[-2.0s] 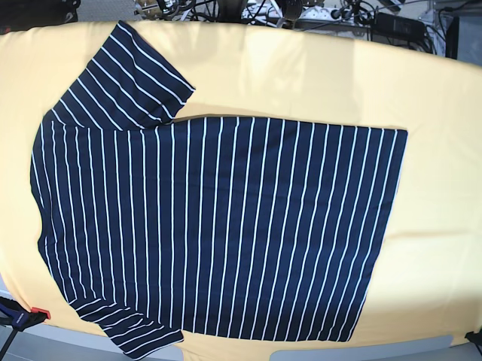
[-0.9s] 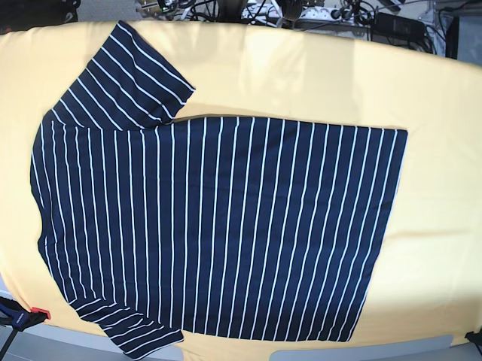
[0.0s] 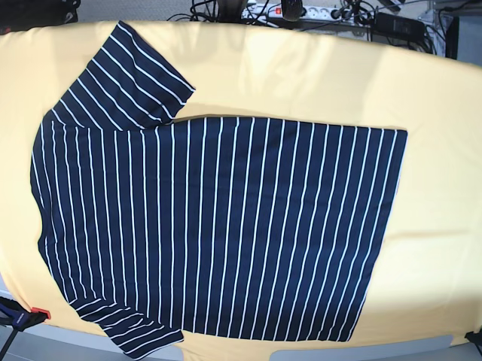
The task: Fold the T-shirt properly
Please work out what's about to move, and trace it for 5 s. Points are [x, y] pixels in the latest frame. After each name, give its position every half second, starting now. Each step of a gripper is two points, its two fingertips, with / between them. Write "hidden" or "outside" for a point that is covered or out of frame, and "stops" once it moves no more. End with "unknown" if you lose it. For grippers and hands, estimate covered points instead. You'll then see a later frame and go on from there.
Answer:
navy striped T-shirt: [203, 212] [203, 212] [203, 212] [203, 212] [203, 212] [203, 212] [203, 212] [203, 214] [203, 215] [204, 209] [206, 178]
robot's left gripper: outside outside [379, 32]/[378, 32] [399, 89]/[399, 89] [421, 144]/[411, 120] [395, 151]/[392, 128] [387, 158]/[387, 156] [388, 162]/[388, 160] [388, 162]/[388, 160] [389, 146]/[389, 144] [399, 109]/[400, 106]
robot's right gripper: outside outside [86, 14]/[85, 14] [80, 60]/[79, 60] [80, 71]/[79, 71] [85, 67]/[84, 68] [125, 38]/[98, 61] [142, 37]/[118, 58] [124, 54]/[121, 56] [113, 49]/[110, 52] [86, 2]/[84, 4]

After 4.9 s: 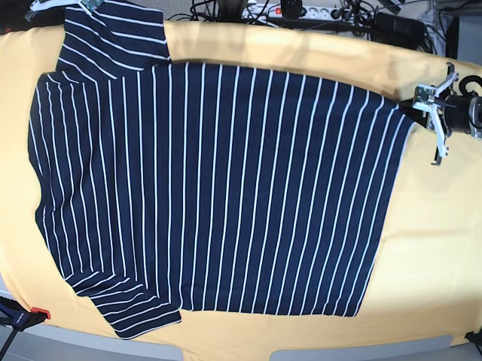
navy striped T-shirt: [205, 180] [209, 164] [209, 161] [209, 162] [209, 168] [207, 189] [205, 200] [205, 204] stops
robot's left gripper: [401, 111]/[401, 109] [401, 65]/[402, 63] [397, 63]/[398, 61] [395, 78]/[396, 76] [369, 117]/[369, 115] [368, 153]/[368, 152] [374, 181]/[373, 179] [375, 187]/[375, 185] [382, 196]/[381, 194] [396, 218]/[382, 196] [383, 155]/[382, 127]
robot's right gripper: [88, 1]/[86, 3] outside outside [54, 38]/[51, 41] [78, 105]/[75, 108] [78, 153]/[76, 155] [67, 173]/[65, 175] [51, 182]/[48, 183] [56, 179]/[53, 180] [70, 185]/[43, 199] [75, 113]/[55, 134]

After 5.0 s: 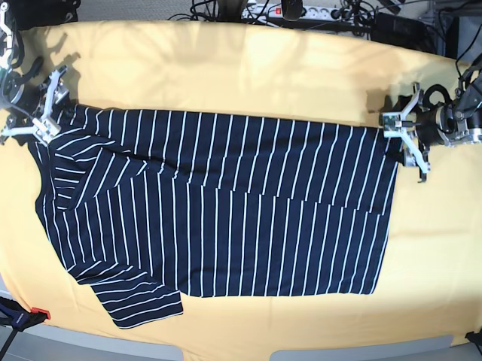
navy striped T-shirt: [205, 207] [205, 207] [205, 207] [205, 207] [205, 207] [205, 207] [207, 204] [210, 189] [211, 174] [212, 159] [212, 147]
robot's left gripper: [383, 155]/[382, 128] [382, 158]/[382, 131] [387, 144]/[390, 118] [377, 139]/[377, 137] [380, 144]/[380, 143] [380, 144]/[380, 143] [394, 135]/[395, 134] [397, 108]/[397, 107] [402, 99]/[402, 98] [411, 64]/[412, 62] [408, 77]/[419, 57]
robot's right gripper: [75, 116]/[54, 137] [75, 101]/[54, 122] [74, 101]/[53, 121] [68, 91]/[48, 112] [56, 103]/[36, 124] [38, 113]/[36, 115] [36, 116]/[34, 118] [41, 84]/[39, 86] [31, 63]/[29, 66] [30, 50]/[29, 53] [35, 42]/[28, 58]

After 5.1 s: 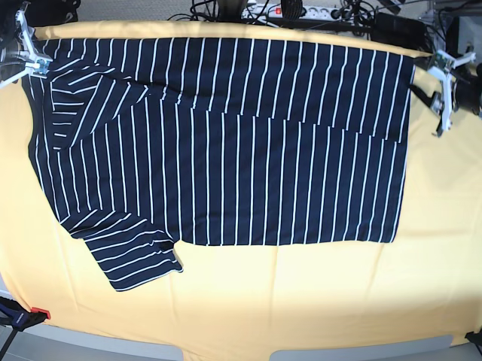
robot's left gripper: [406, 85]/[416, 65] [408, 122]/[416, 98] [432, 235]/[417, 218] [417, 237]/[403, 236] [372, 237]/[360, 237] [368, 245]/[367, 245] [368, 260]/[367, 260] [366, 249]/[365, 249] [365, 243]/[364, 243] stops
robot's right gripper: [35, 41]/[28, 58] [31, 67]/[22, 85] [25, 96]/[15, 114] [27, 99]/[17, 117] [29, 102]/[18, 119] [17, 172]/outside [55, 202]/[40, 205] [55, 224]/[39, 225] [75, 218]/[60, 218] [70, 221]/[55, 221] [63, 226]/[61, 226]

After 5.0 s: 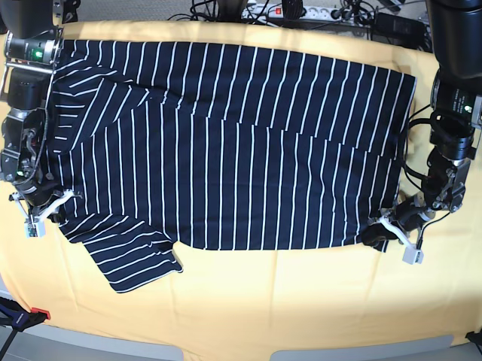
navy striped T-shirt: [212, 153] [211, 156] [210, 161] [209, 161] [208, 156] [208, 151] [209, 151] [210, 151] [209, 147] [205, 135] [206, 138]
robot's left gripper: [365, 243]/[364, 243] [372, 266]/[371, 266] [371, 263]/[370, 263] [351, 261]/[351, 261] [369, 245]/[368, 244] [375, 245]/[374, 245] [386, 246]/[386, 246] [385, 250]/[384, 249] [389, 232]/[388, 231] [382, 211]/[382, 211] [400, 217]/[400, 216]
robot's right gripper: [63, 226]/[61, 226] [61, 233]/[59, 233] [72, 234]/[70, 234] [56, 230]/[54, 231] [55, 224]/[53, 224] [54, 215]/[52, 215] [49, 215]/[47, 216] [47, 219]/[44, 220] [51, 212]/[49, 213] [41, 199]/[39, 200] [48, 213]/[46, 214]

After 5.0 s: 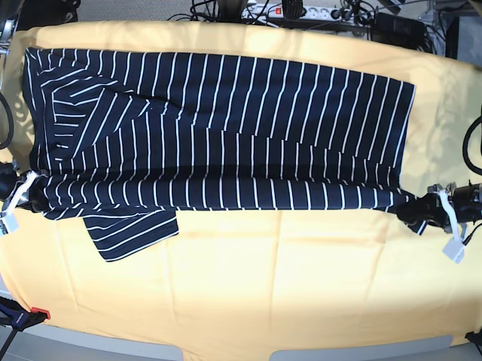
navy striped T-shirt: [206, 138] [197, 129] [198, 127] [199, 125] [200, 123] [200, 123] [200, 123] [201, 123] [208, 116] [211, 112] [211, 112]
robot's left gripper: [400, 217]/[400, 216] [398, 181]/[398, 181] [402, 160]/[402, 159] [406, 133]/[398, 119] [405, 144]/[395, 128] [419, 148]/[407, 132] [421, 150]/[408, 135] [420, 158]/[407, 143] [426, 184]/[413, 169] stops
robot's right gripper: [48, 213]/[46, 214] [50, 205]/[48, 205] [50, 199]/[48, 199] [53, 195]/[35, 201] [85, 226]/[66, 231] [107, 217]/[86, 217] [124, 220]/[121, 221] [126, 226]/[124, 227] [133, 145]/[131, 147] [129, 94]/[128, 96] [110, 66]/[108, 68]

